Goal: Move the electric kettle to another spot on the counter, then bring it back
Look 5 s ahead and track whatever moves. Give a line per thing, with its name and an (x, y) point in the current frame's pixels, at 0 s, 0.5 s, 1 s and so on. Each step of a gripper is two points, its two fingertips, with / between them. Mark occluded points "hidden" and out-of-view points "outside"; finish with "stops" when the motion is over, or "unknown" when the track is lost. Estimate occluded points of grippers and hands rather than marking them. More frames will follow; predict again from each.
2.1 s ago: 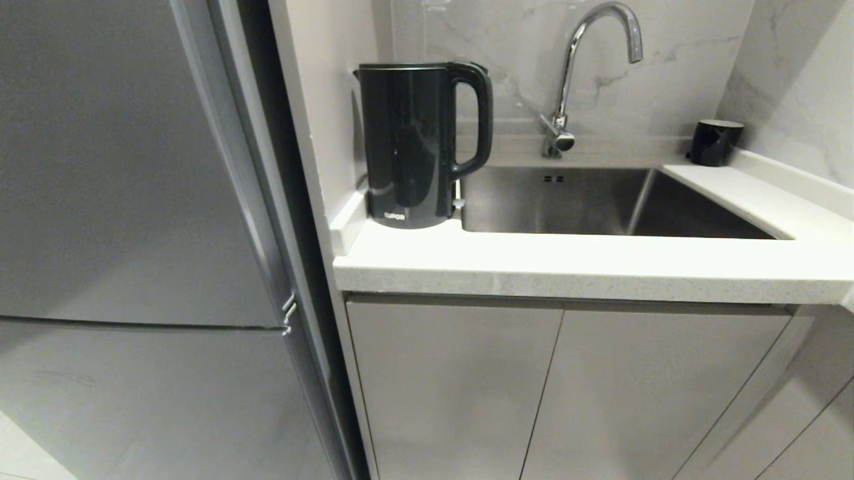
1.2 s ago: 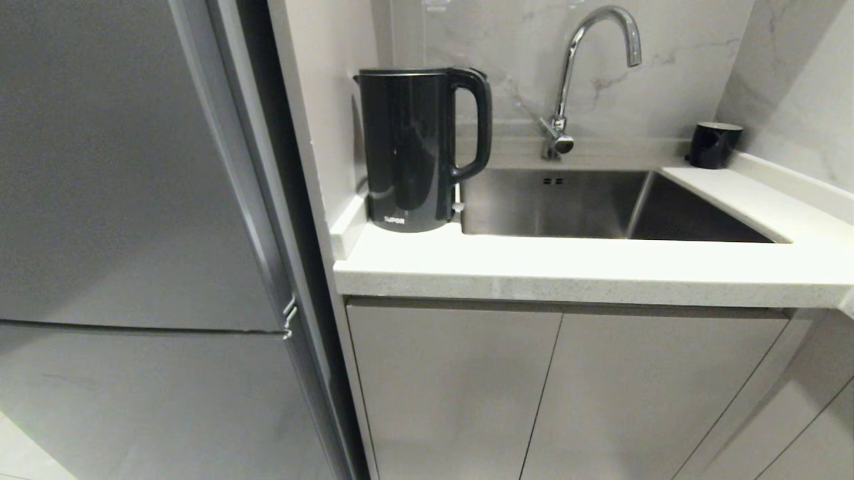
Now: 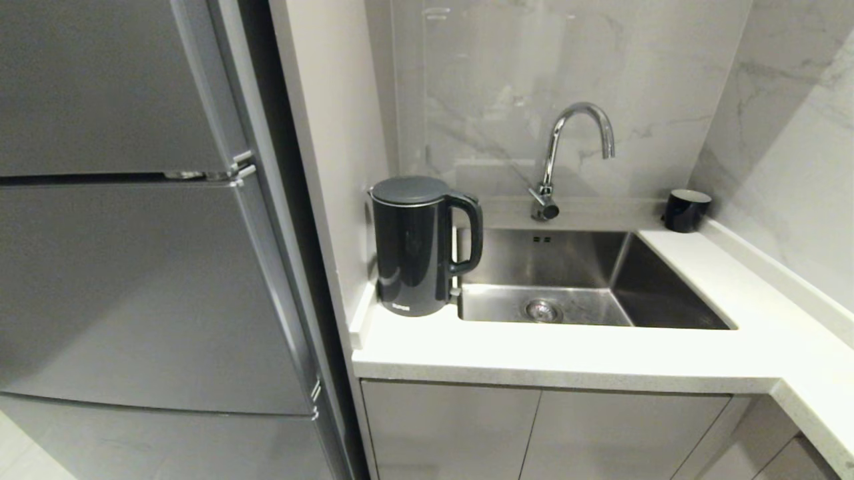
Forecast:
black electric kettle: (420, 244) (420, 272) (422, 287) (422, 299) (422, 301) (422, 301) (422, 301) (331, 314) (276, 328) stops
robot's left gripper: outside outside outside outside outside outside outside outside outside outside (74, 405)/(76, 407)

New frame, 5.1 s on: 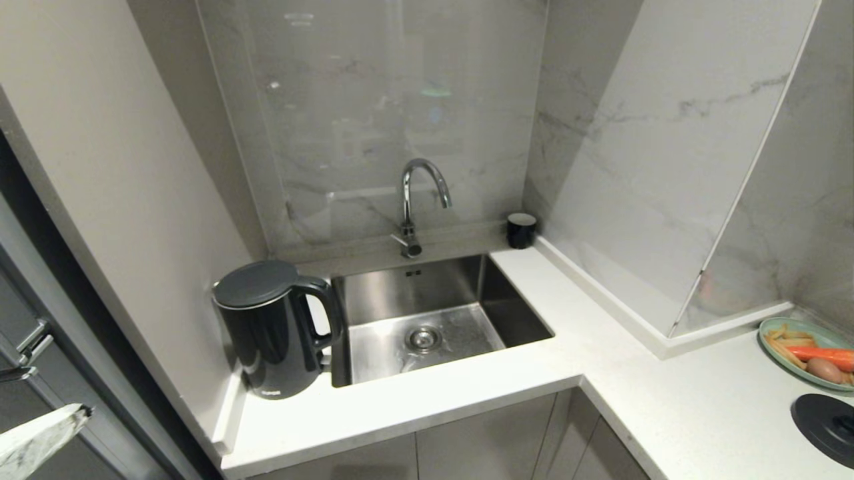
robot's left gripper: (97, 392)/(99, 393) (257, 324)/(259, 324) (331, 326)/(333, 326) (327, 341)/(349, 342) (318, 329)/(363, 329) (320, 319)/(371, 318) (318, 308)/(370, 305) (311, 308)/(363, 304) (314, 310)/(367, 307) (315, 315)/(368, 313) (313, 324)/(367, 323)

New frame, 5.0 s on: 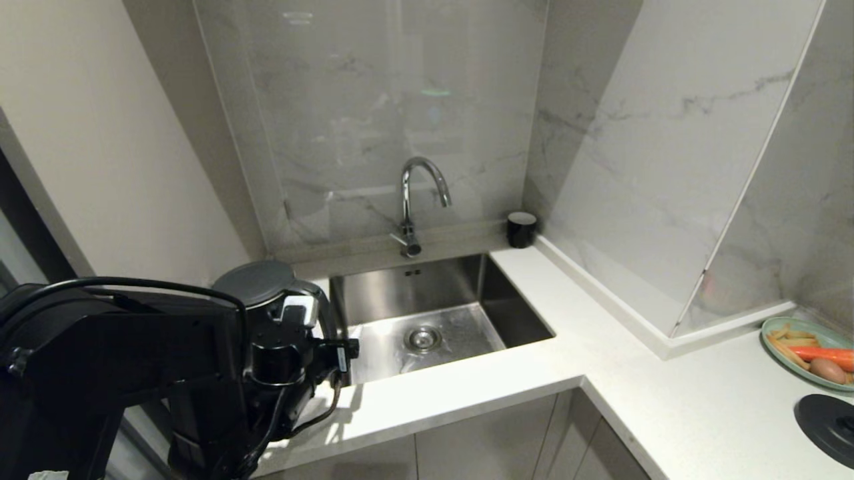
robot's left gripper: (313, 324)/(367, 323) (310, 323)/(365, 321) (318, 331)/(374, 332) (323, 323)/(380, 324) (319, 306)/(375, 305) (322, 300)/(376, 299) (320, 299)/(373, 296) (319, 298)/(372, 296) (326, 303)/(361, 301) (340, 301)/(348, 301) (338, 298)/(347, 298)

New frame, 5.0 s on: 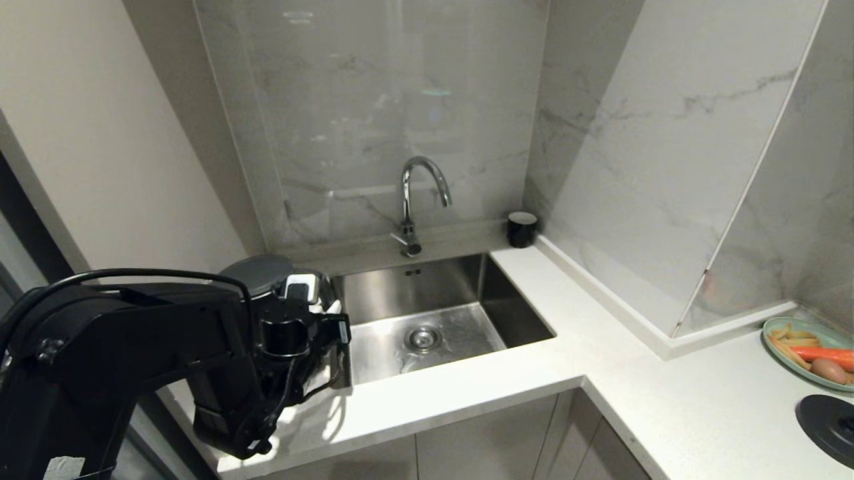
black electric kettle: (275, 321) (277, 319) (279, 317) (286, 316) (295, 316) (299, 315) (303, 314) (307, 313) (310, 313) (312, 314) (326, 321)
robot's left gripper: (338, 298)/(347, 298) (335, 285)/(344, 284) (335, 278)/(344, 278) (347, 278)/(357, 279) (357, 275)/(367, 276) (360, 272)/(370, 273) (364, 271)/(374, 271) (370, 270)/(380, 271) (369, 268)/(379, 269) (373, 268)/(384, 269) (381, 272)/(392, 273)

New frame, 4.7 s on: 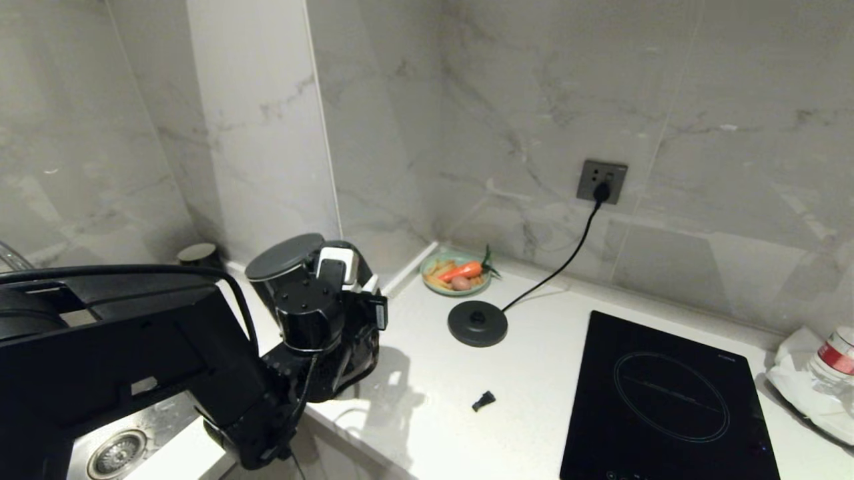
black electric kettle: (314, 316) (336, 325) (365, 322) (403, 304) (437, 293) (449, 291) (454, 292) (459, 294) (454, 293) (449, 286) (440, 274)
robot's left gripper: (372, 268)/(382, 269) (395, 279)/(405, 281) (434, 277)/(444, 279) (475, 261)/(485, 263) (514, 259)/(524, 261) (524, 259)/(534, 261) (528, 259)/(538, 262) (528, 258)/(539, 261) (522, 256)/(533, 258) (521, 249)/(531, 251) (511, 240)/(522, 242)

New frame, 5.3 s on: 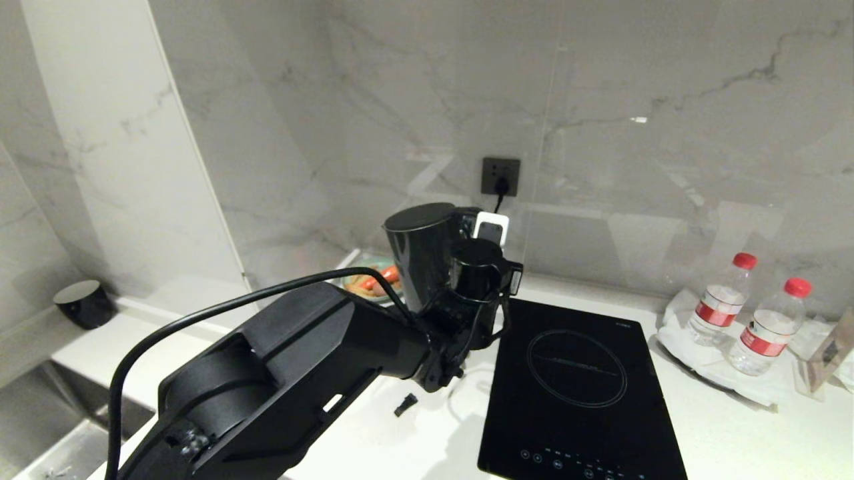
black electric kettle: (432, 265) (412, 265) (403, 271) (402, 276) (403, 279) stops
robot's left gripper: (501, 235)/(511, 237) (476, 235)/(485, 236) (463, 247)/(471, 249) (461, 254)/(469, 256) (461, 261)/(469, 262) (466, 269)/(474, 271) (470, 260)/(478, 262) (461, 262)/(469, 264) (461, 263)/(469, 264) (452, 262)/(480, 268) (443, 280)/(484, 290)

